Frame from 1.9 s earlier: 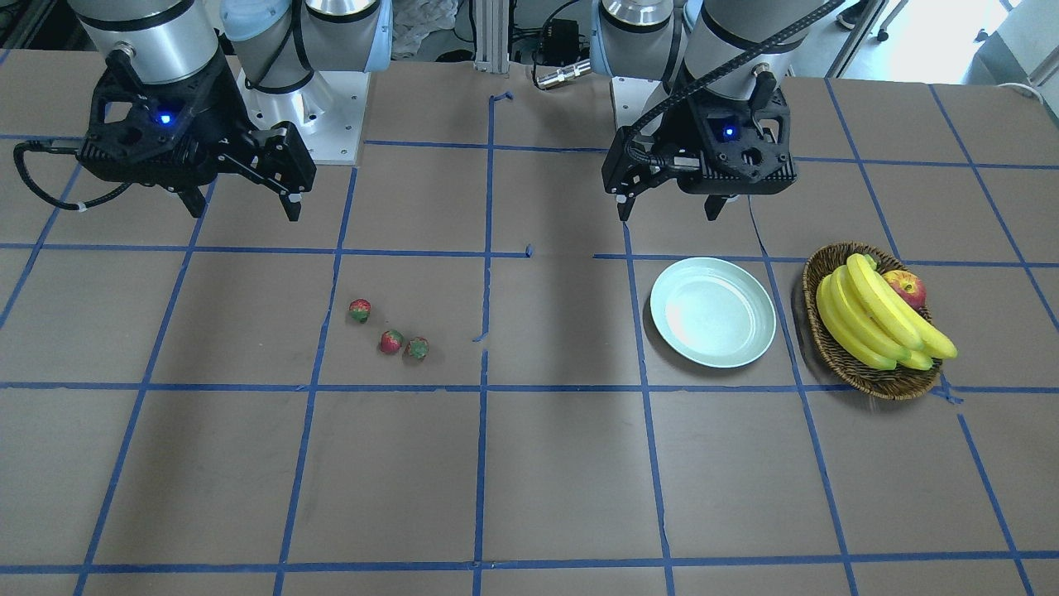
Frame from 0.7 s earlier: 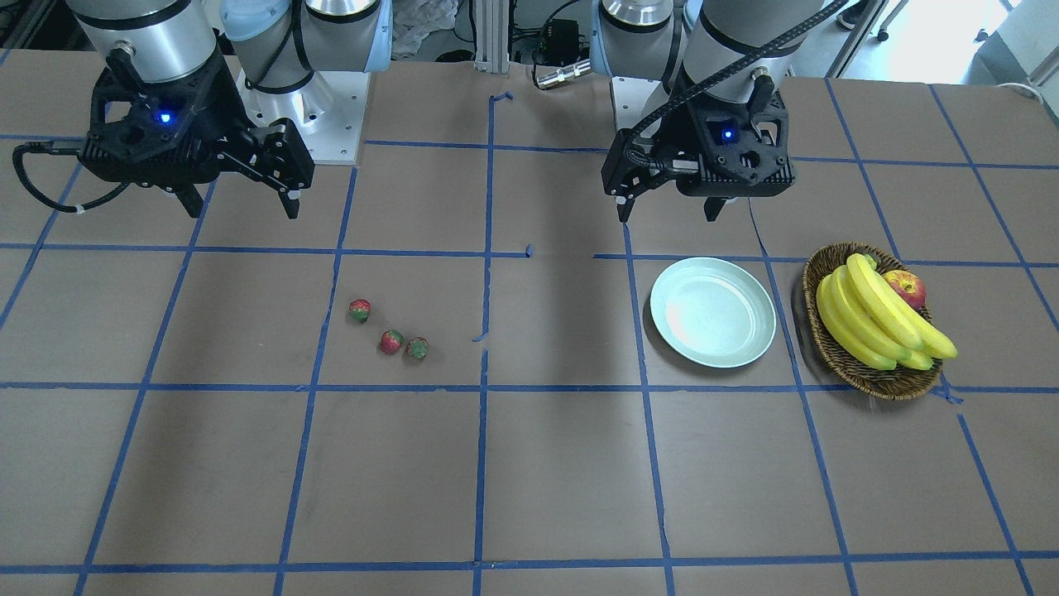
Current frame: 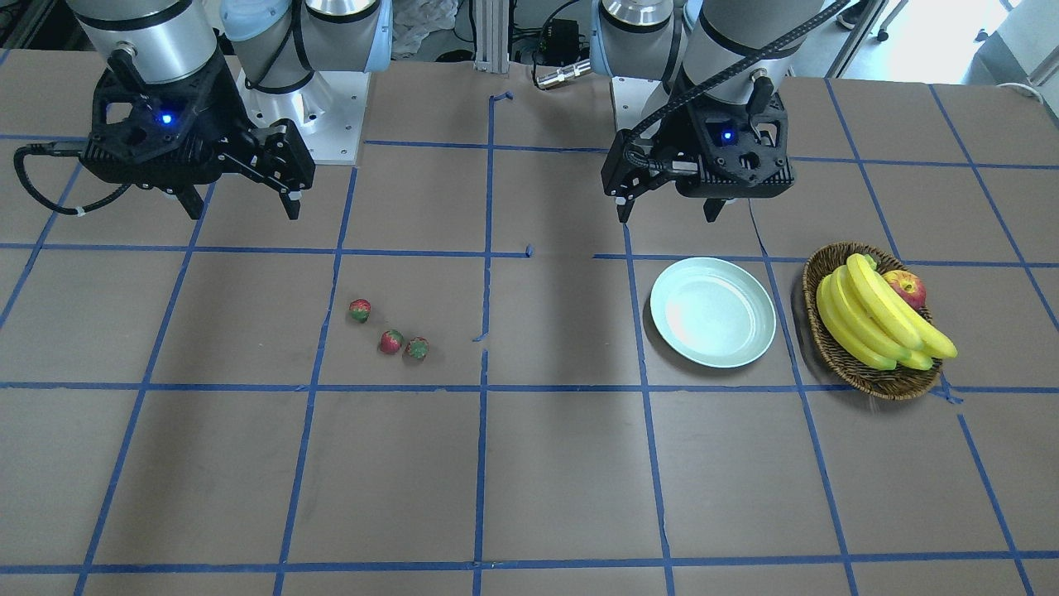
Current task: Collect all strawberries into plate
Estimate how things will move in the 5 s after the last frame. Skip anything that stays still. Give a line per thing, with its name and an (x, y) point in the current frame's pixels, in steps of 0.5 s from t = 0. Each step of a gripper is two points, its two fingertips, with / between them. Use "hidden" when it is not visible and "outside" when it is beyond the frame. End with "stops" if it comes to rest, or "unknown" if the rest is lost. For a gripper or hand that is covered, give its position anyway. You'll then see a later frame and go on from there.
red strawberry: (359, 310) (359, 310) hidden hidden hidden hidden (454, 306) (499, 303) (544, 300) (569, 298) (569, 298)
robot's right gripper: (293, 214)/(203, 214) (318, 273)/(237, 274) (355, 311)/(289, 313) (386, 300)/(332, 304) (383, 310)/(340, 313) (389, 323)/(368, 324) (494, 298)/(474, 299) (552, 304)/(526, 304) (515, 311)/(458, 311) (409, 339)/(348, 338) (387, 349)/(340, 322)

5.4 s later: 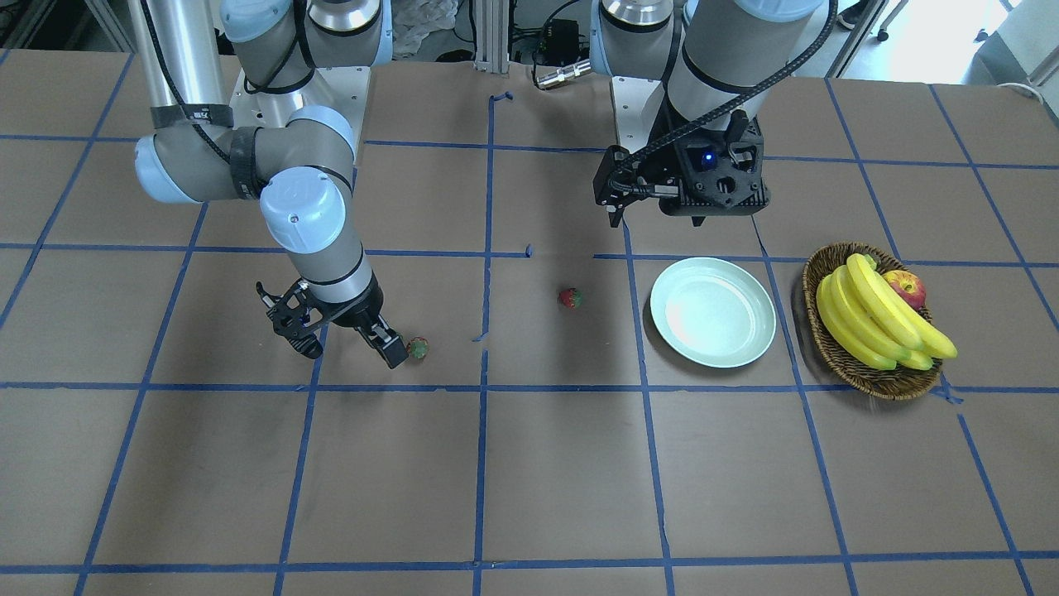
red strawberry: hidden hidden (402, 340) (444, 328) (486, 316) (517, 313) (524, 329) (532, 345) stops
red strawberry: (417, 349) (419, 345) (420, 343) (420, 343) (420, 343) (420, 343) hidden hidden hidden hidden (510, 312)
robot's right gripper: (394, 363)/(361, 326) (404, 363)/(377, 328) (402, 352)/(387, 333) (406, 362)/(392, 350) (502, 319)/(484, 313) (528, 311)/(503, 305) (503, 335)/(448, 323) (454, 348)/(398, 339) (443, 349)/(404, 343) (439, 352)/(420, 349) (520, 318)/(501, 315)

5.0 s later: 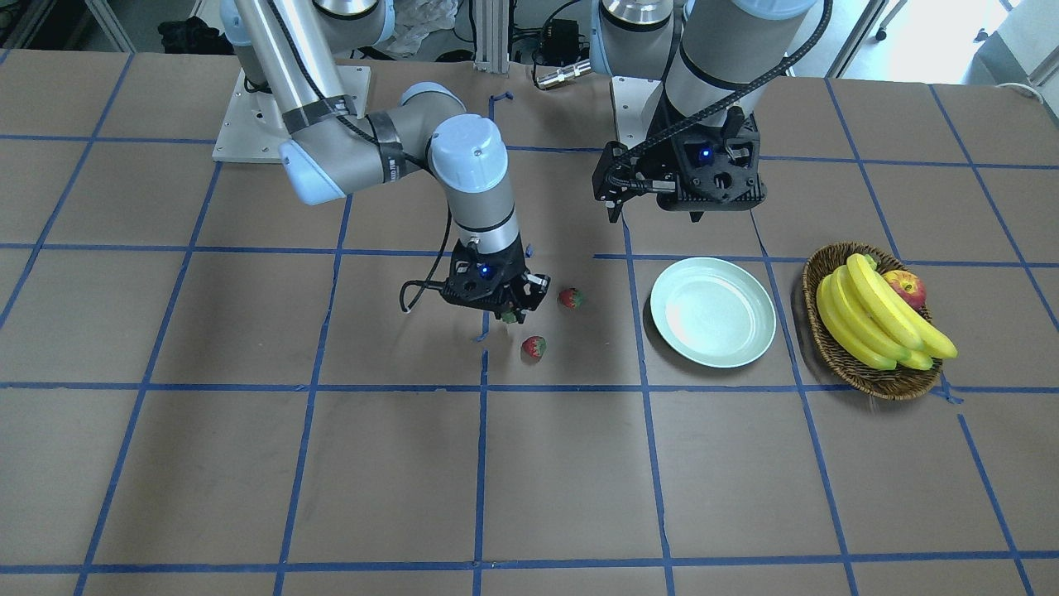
robot's left gripper: (690, 215)/(616, 217) (690, 215)/(616, 217) (691, 215)/(616, 217) (691, 216)/(616, 218) (689, 220)/(615, 222) (679, 236)/(607, 238) (621, 267)/(561, 265) (600, 298)/(553, 297) (592, 306)/(553, 306) (583, 304)/(564, 305) (626, 313)/(606, 314)
robot's right gripper: (516, 322)/(497, 319) (536, 303)/(505, 297) (501, 303)/(443, 297) (370, 266)/(296, 265) (298, 212)/(211, 211) (292, 222)/(203, 221) stops

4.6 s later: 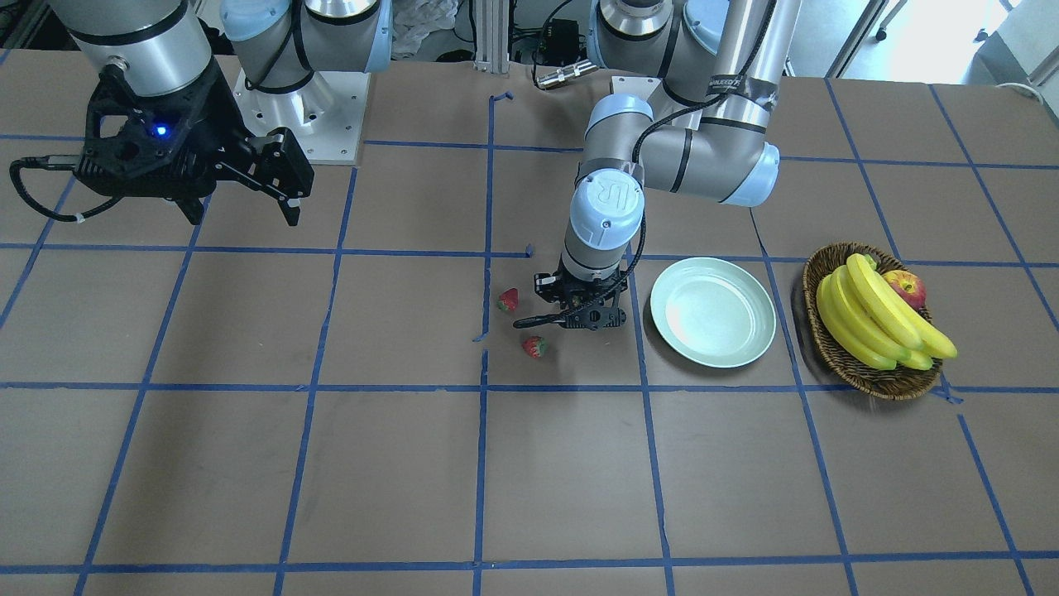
red strawberry: (533, 348) (533, 348) (533, 348) (533, 348) (537, 347) (541, 346) (567, 335) (617, 313) (667, 290) (691, 279) (691, 282)
robot's left gripper: (583, 304)/(565, 305) (638, 314)/(618, 315) (708, 301)/(678, 303) (656, 320)/(601, 333) (576, 343)/(526, 357) (553, 349)/(524, 357) (617, 345)/(597, 348) (717, 315)/(697, 317) (690, 301)/(642, 309) (572, 298)/(517, 312) (534, 303)/(487, 316)

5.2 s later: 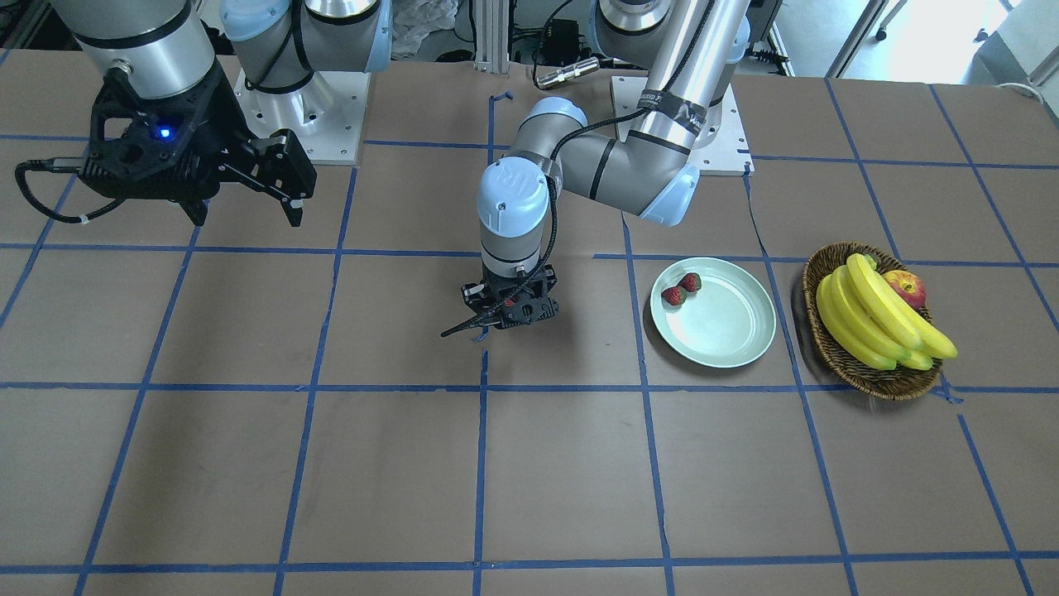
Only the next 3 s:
red strawberry: (508, 301) hidden hidden hidden (697, 326) stops
robot's left gripper: (525, 308)/(494, 317) (557, 323)/(538, 327) (689, 330)/(669, 332) (723, 315)/(689, 318) (731, 290)/(662, 293) (749, 239)/(669, 240) (724, 234)/(645, 230)

